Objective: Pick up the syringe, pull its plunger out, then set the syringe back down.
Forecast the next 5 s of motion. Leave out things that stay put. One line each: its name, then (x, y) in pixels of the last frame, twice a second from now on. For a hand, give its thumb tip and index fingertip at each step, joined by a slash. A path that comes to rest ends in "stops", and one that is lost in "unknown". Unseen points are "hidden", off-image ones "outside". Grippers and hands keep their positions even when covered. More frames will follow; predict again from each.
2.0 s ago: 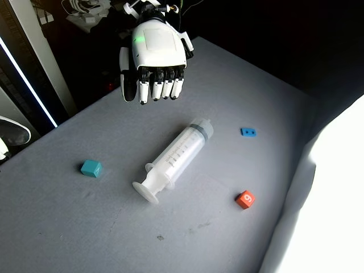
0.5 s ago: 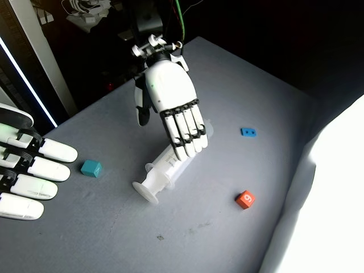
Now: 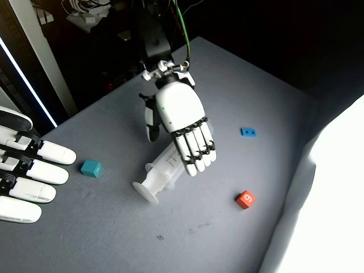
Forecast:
large translucent plastic syringe: (175, 159) (175, 159) (171, 157) (167, 154) (162, 149) (162, 140) (165, 136) (168, 135) (168, 135) (166, 136) (161, 137)
left robot hand: (31, 125)/(76, 158) (32, 123)/(77, 156) (33, 124)/(78, 157) (33, 122)/(79, 155) (40, 115)/(88, 149) (56, 106)/(109, 140) (93, 147)/(147, 169) (122, 158)/(181, 185) (131, 151)/(186, 172) (133, 152)/(180, 170) (130, 154)/(173, 171)
right robot hand: (152, 140)/(193, 175) (159, 144)/(197, 176) (156, 149)/(189, 170) (151, 150)/(181, 166) (147, 144)/(177, 162) (147, 134)/(178, 155) (152, 128)/(185, 151) (154, 129)/(187, 150) (154, 129)/(187, 150) (152, 128)/(185, 151) (149, 127)/(182, 151)

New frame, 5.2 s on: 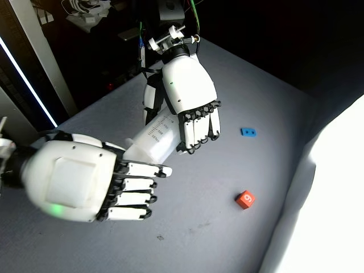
large translucent plastic syringe: (159, 137) (142, 142) (121, 150) (106, 157) (103, 160) (132, 161) (150, 160) (162, 157) (169, 148) (163, 146) (166, 144)
left robot hand: (127, 154)/(172, 172) (97, 160)/(132, 181) (66, 169)/(102, 195) (33, 180)/(72, 210) (18, 186)/(57, 219) (27, 181)/(71, 230) (30, 175)/(75, 235) (32, 171)/(76, 238) (32, 171)/(77, 239) (32, 171)/(77, 236) (32, 171)/(77, 235)
right robot hand: (148, 126)/(180, 151) (136, 125)/(168, 155) (132, 123)/(162, 156) (132, 121)/(161, 155) (140, 119)/(169, 152) (156, 119)/(186, 147) (168, 117)/(199, 142) (178, 114)/(209, 137) (182, 114)/(208, 132) (175, 115)/(199, 132) (173, 116)/(197, 130)

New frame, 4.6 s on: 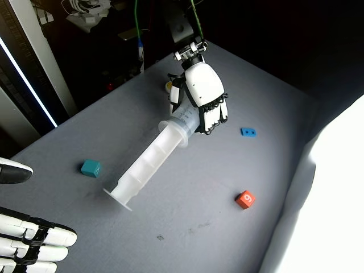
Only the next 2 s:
large translucent plastic syringe: (163, 145) (167, 143) (160, 148) (157, 151) (157, 151)
right robot hand: (173, 115)/(197, 132) (172, 116)/(197, 129) (165, 120)/(194, 134) (159, 123)/(195, 140) (157, 124)/(199, 144)

